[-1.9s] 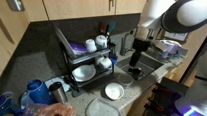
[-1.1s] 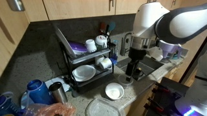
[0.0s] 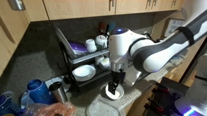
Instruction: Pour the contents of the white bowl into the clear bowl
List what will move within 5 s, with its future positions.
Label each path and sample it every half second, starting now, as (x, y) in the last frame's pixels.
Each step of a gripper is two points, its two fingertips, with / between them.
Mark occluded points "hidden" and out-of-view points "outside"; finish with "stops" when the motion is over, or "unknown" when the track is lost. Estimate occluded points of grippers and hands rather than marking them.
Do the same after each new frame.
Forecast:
gripper: (121, 84)/(113, 93) (119, 86)/(111, 94) (118, 90)/(109, 98) (118, 90)/(109, 98) (116, 90)/(107, 97) (114, 91)/(105, 97) (112, 90)/(104, 96) (112, 89)/(105, 96) (113, 90)/(105, 97) (112, 91)/(107, 96) (110, 94)/(108, 96)

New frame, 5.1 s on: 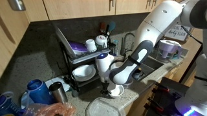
white bowl: (115, 90) (115, 90) (115, 89) (114, 87) (113, 85) (112, 82) (113, 82) (115, 79) stops
white rice: (114, 92) (114, 92) (114, 91) (113, 90) (113, 87) (112, 84) (113, 83) (114, 81) hidden hidden hidden
gripper: (110, 94)/(108, 95) (109, 94)/(108, 95) (109, 94)/(108, 95) (108, 90)/(107, 91) (108, 88)/(107, 89) (106, 85)/(105, 85) (106, 83)/(105, 83) (108, 79)/(107, 79) (109, 76)/(108, 76) (109, 75)/(108, 75) (112, 75)/(110, 75)

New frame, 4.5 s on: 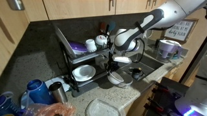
white bowl: (115, 78) (116, 79) (117, 79) (118, 80) (117, 78) (117, 76) (118, 73) (119, 72) (120, 72) stops
gripper: (109, 75)/(108, 75) (112, 75)/(111, 75) (113, 76)/(111, 75) (112, 76)/(111, 75) (112, 74)/(111, 74) (112, 71)/(111, 71) (114, 68)/(113, 68) (116, 67)/(115, 66) (117, 67)/(116, 66) (117, 66)/(116, 66) (118, 66)/(117, 65)

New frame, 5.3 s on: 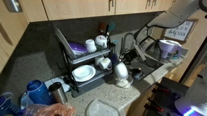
white bowl: (122, 71) (124, 71) (126, 70) (126, 69) (122, 70) (115, 72) (112, 78) (114, 86) (116, 90) (117, 91) (118, 91)
gripper: (119, 65)/(118, 64) (121, 65)/(120, 64) (124, 64)/(123, 63) (124, 64)/(124, 62) (120, 62)/(119, 61) (110, 65)/(109, 64) (107, 72)/(106, 72) (108, 82)/(107, 81) (111, 89)/(110, 89) (114, 91)/(113, 91) (112, 93)/(111, 93)

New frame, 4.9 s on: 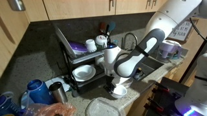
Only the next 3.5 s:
white bowl: (118, 91) (117, 89) (117, 89) (116, 90) (115, 90) stops
gripper: (112, 93)/(111, 93) (111, 92)/(110, 92) (111, 92)/(110, 93) (111, 94)/(110, 95) (109, 94)/(109, 95) (110, 94)/(107, 96) (110, 89)/(104, 95) (109, 85)/(100, 90)

